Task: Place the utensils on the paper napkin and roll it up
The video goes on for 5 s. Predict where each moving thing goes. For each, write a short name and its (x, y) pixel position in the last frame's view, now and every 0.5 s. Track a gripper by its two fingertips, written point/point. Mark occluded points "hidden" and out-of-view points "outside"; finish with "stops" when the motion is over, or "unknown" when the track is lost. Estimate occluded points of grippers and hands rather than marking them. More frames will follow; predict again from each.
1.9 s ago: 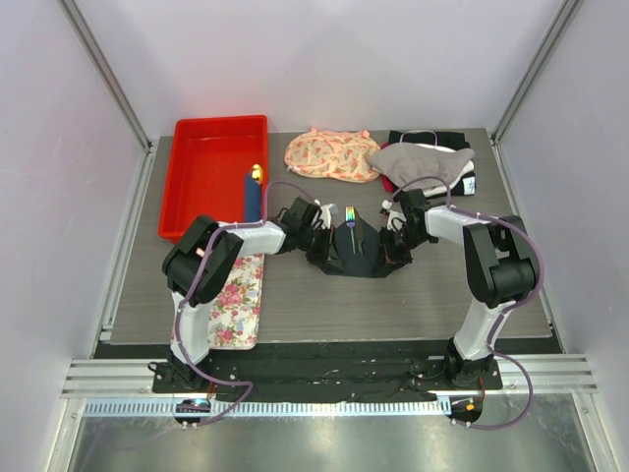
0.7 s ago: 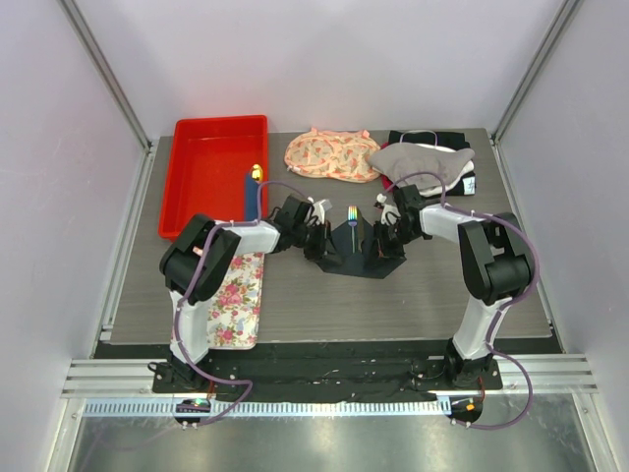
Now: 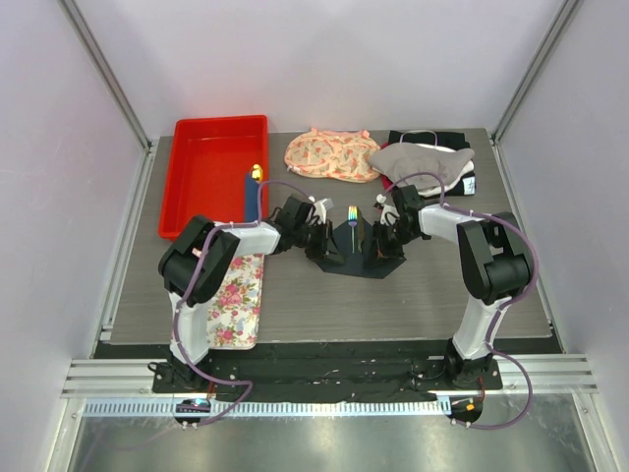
robot's left gripper: (343, 262)/(344, 261) (359, 249)/(360, 248) (359, 255)/(359, 255) stops
robot's right gripper: (367, 266)/(367, 267) (366, 267)/(367, 267) (366, 266)/(367, 267) (366, 266)/(367, 267) (366, 266)/(366, 267) (364, 265)/(369, 266) (381, 247)/(403, 251) (378, 253)/(398, 260) (368, 252)/(383, 261) (373, 257)/(390, 272) (377, 249)/(392, 263)

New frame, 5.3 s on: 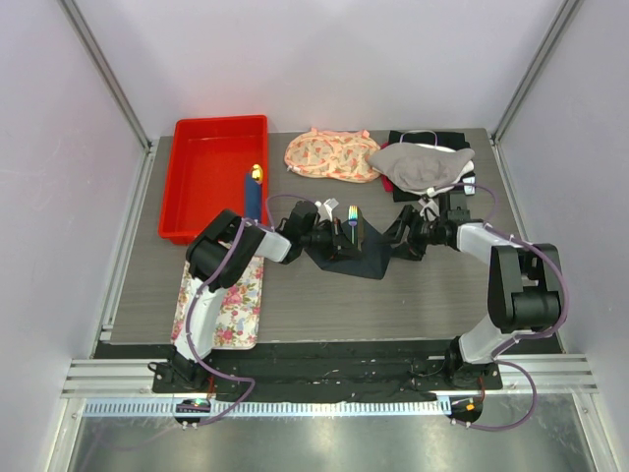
robot's left gripper: (362, 255)/(362, 255) (361, 255)/(361, 255) (361, 255)/(361, 255) (361, 255)/(361, 255) (359, 253)/(359, 253) (352, 247)/(353, 246) (336, 256)/(339, 254) (341, 259)/(342, 258) stops
robot's right gripper: (377, 241)/(390, 253) (385, 257)/(390, 261) (371, 248)/(371, 248) (365, 253)/(365, 253) (366, 254)/(366, 254) (366, 253)/(366, 253) (365, 252)/(365, 252) (364, 252)/(364, 253) (360, 250)/(360, 250) (350, 247)/(351, 247) (344, 246)/(344, 246)

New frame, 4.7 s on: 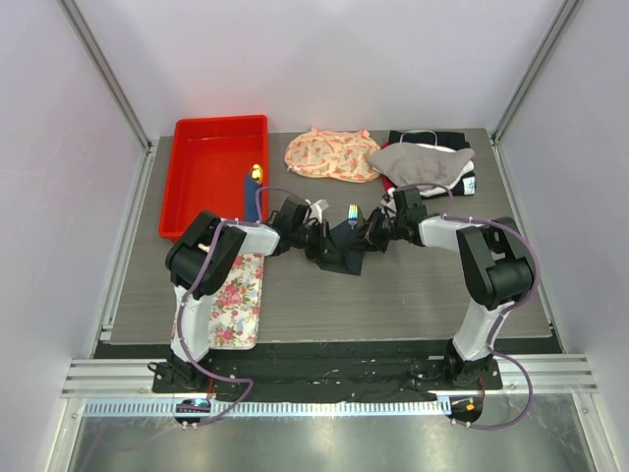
robot's left gripper: (344, 261)/(344, 261) (344, 261)/(344, 261) (342, 258)/(343, 257) (334, 261)/(334, 261) (332, 265)/(332, 265) (331, 265)/(332, 265) (334, 250)/(337, 248) (335, 250)/(337, 248) (332, 251)/(332, 251) stops
robot's right gripper: (346, 245)/(347, 246) (344, 247)/(344, 248) (347, 252)/(347, 253) (345, 252)/(345, 253) (340, 251)/(340, 251) (334, 246)/(341, 253) (327, 238)/(341, 253) (325, 232)/(341, 252) (330, 223)/(346, 237) (342, 232)/(343, 232) (347, 243)/(347, 243)

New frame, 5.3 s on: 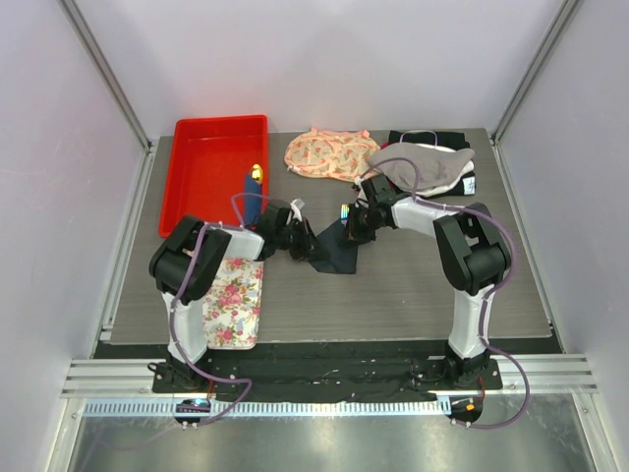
robot's left gripper: (328, 255)/(328, 255) (330, 251)/(333, 249) (340, 268)/(341, 267) (341, 268)/(341, 268) (340, 268)/(341, 268) (335, 258)/(339, 257) (338, 265)/(339, 265) (338, 264)/(338, 264) (338, 264)/(338, 264) (338, 264)/(338, 264) (343, 258)/(343, 258)
robot's right gripper: (342, 246)/(342, 246) (337, 250)/(338, 250) (340, 251)/(340, 251) (344, 247)/(349, 248) (343, 247)/(345, 248) (342, 254)/(343, 254) (340, 253)/(340, 253) (340, 238)/(342, 239) (343, 246)/(344, 246) (341, 235)/(342, 235) (346, 212)/(348, 212)

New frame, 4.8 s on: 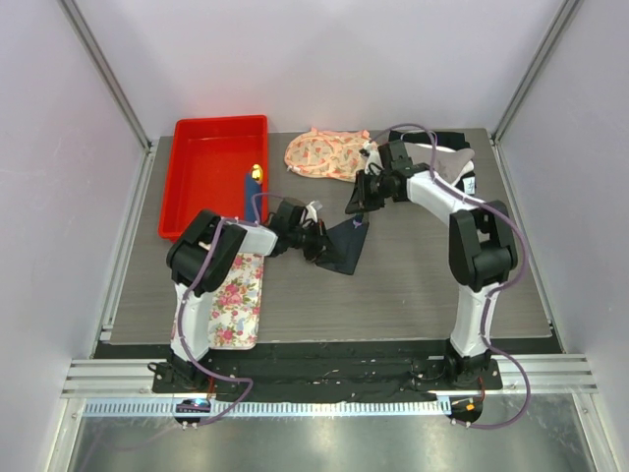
robot's right gripper: (346, 212)/(348, 212) (347, 234)/(349, 235) (346, 232)/(347, 232) (343, 227)/(347, 228) (345, 265)/(345, 265) (348, 253)/(349, 255) (351, 215)/(352, 215) (349, 227)/(349, 227) (347, 227)/(347, 227) (343, 224)/(344, 224) (342, 231)/(342, 232)

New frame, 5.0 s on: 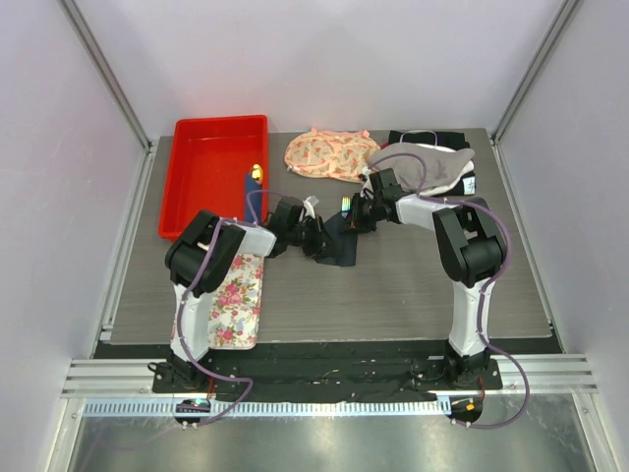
robot's left gripper: (340, 252)/(341, 252) (311, 243)/(325, 237) (301, 241)/(320, 235) (319, 237)/(335, 230) (325, 232)/(338, 227) (321, 235)/(331, 233) (318, 244)/(327, 238) (319, 240)/(330, 229) (325, 243)/(338, 232) (315, 241)/(324, 234) (307, 240)/(313, 236)

